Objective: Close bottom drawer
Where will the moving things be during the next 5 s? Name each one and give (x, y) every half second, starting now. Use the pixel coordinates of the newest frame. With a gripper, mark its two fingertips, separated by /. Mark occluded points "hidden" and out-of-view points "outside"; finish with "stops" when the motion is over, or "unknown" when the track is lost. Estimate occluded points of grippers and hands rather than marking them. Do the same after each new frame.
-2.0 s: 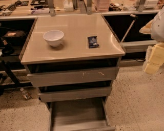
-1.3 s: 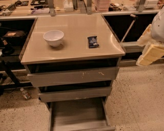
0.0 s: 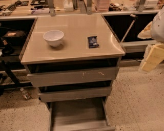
robot gripper with yellow fingers: (138, 37)/(141, 71) (138, 36)/(141, 71) (137, 43)/(138, 64) (137, 50)/(137, 57) (138, 61)/(138, 64) (141, 74)/(140, 79) (137, 95)/(137, 100) (134, 99)/(135, 103) (128, 110)/(129, 114) (125, 115)/(125, 119) (121, 124)/(121, 126)

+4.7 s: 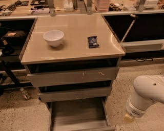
robot gripper with yellow fingers: (124, 117)/(124, 121) (120, 127)/(120, 128) (118, 130)/(118, 130) outside outside outside outside outside (107, 130)/(108, 130) stops

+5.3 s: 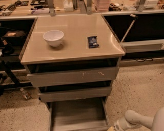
gray bottom drawer: (79, 117) (79, 115) (78, 114) (78, 112) (78, 111) (77, 109) (77, 107) (77, 106) (77, 105) (76, 105) (77, 103)
robot gripper with yellow fingers: (106, 130)/(107, 130) (105, 129)/(106, 130) (104, 127)/(105, 129) (102, 125)/(104, 127) (100, 121)/(102, 124) (98, 118)/(99, 121) (97, 116)/(98, 118) (98, 113)/(99, 115) (98, 111)/(99, 113) (99, 110)/(100, 112) (100, 106)/(101, 109)

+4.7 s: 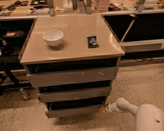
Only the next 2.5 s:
robot gripper with yellow fingers: (99, 109)/(100, 111) (101, 106)/(101, 109) (101, 105)/(102, 107) (100, 104)/(101, 106) (106, 106)/(106, 109) (115, 110)/(115, 113)

